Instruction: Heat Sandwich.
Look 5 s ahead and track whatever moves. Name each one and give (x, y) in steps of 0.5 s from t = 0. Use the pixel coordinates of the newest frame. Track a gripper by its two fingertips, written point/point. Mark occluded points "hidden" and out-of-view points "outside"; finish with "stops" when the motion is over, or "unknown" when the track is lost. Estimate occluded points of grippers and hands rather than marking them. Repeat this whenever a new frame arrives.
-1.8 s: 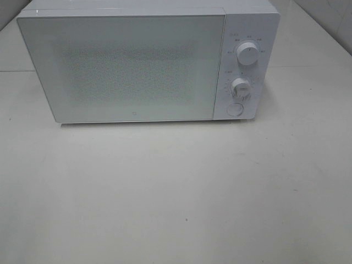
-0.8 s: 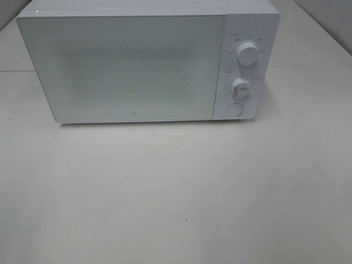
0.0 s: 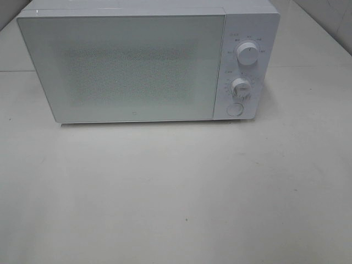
black robot gripper: outside outside (323, 45)/(327, 43) (309, 64)/(313, 61) (276, 89)/(280, 87) (246, 112)/(250, 110) (237, 118)/(241, 116) (243, 106)/(246, 109) (252, 111)/(252, 116) (256, 117)/(256, 123) (247, 119)/(247, 125)

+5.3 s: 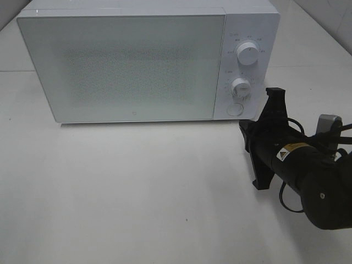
white microwave door: (128, 68) (128, 68) (128, 68) (128, 68) (128, 68) (125, 74) (108, 101) (81, 120) (78, 123) stops
black robot gripper: (240, 121)/(240, 126) (238, 114)/(238, 119) (232, 112)/(232, 116) (229, 110)/(229, 114) (231, 107)/(231, 111) (232, 107)/(232, 110) (232, 106)/(232, 110) (231, 106)/(231, 110) (231, 105)/(231, 109) (232, 102)/(232, 106) (237, 108)/(237, 113)

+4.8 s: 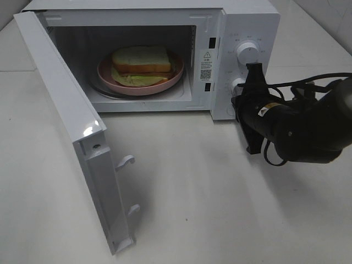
black robot gripper: (233, 98)/(233, 103) (243, 123)/(244, 127) (244, 137)/(246, 141) (244, 152)/(246, 157) (256, 159)/(258, 164) (269, 167)/(271, 172) (278, 185)/(279, 190) (259, 152)/(260, 157) (233, 127)/(234, 132) (197, 112)/(198, 117) (171, 103)/(171, 110)

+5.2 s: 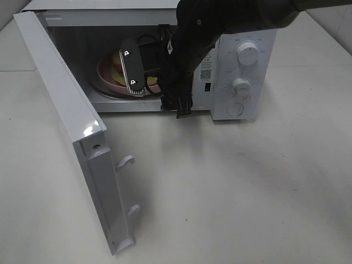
pink plate with sandwich: (140, 71) (140, 71) (142, 71) (143, 71) (143, 72) (139, 75) (136, 80) (138, 83) (149, 88) (165, 93) (198, 110)
black robot gripper: (162, 101)/(162, 108) (145, 94)/(146, 104) (145, 89)/(145, 101) (144, 86)/(144, 97) (145, 89)/(145, 96) (148, 92)/(148, 96) (155, 95)/(156, 99) (165, 97)/(167, 102) (183, 102)/(184, 108) (204, 106)/(205, 113) (241, 128)/(238, 138)

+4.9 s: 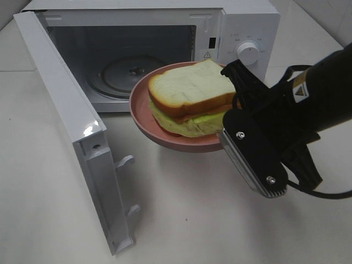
pink plate with sandwich: (190, 106) (233, 122) (283, 125) (323, 115) (347, 110) (351, 115) (351, 142) (351, 132) hidden hidden hidden
black robot gripper: (233, 122)/(233, 131) (276, 148)/(266, 160) (326, 157)/(314, 168) (351, 146)/(351, 156) outside outside (351, 161)/(351, 169) (351, 146)/(351, 153) (351, 143)/(351, 150) (351, 156)/(351, 163) (347, 172)/(343, 178)

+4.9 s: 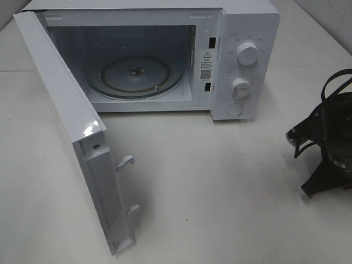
black robot gripper: (347, 172)/(343, 178) (347, 172)/(343, 179) (349, 174)/(337, 187) (345, 169)/(327, 175) (350, 159)/(332, 161) outside outside outside outside outside outside

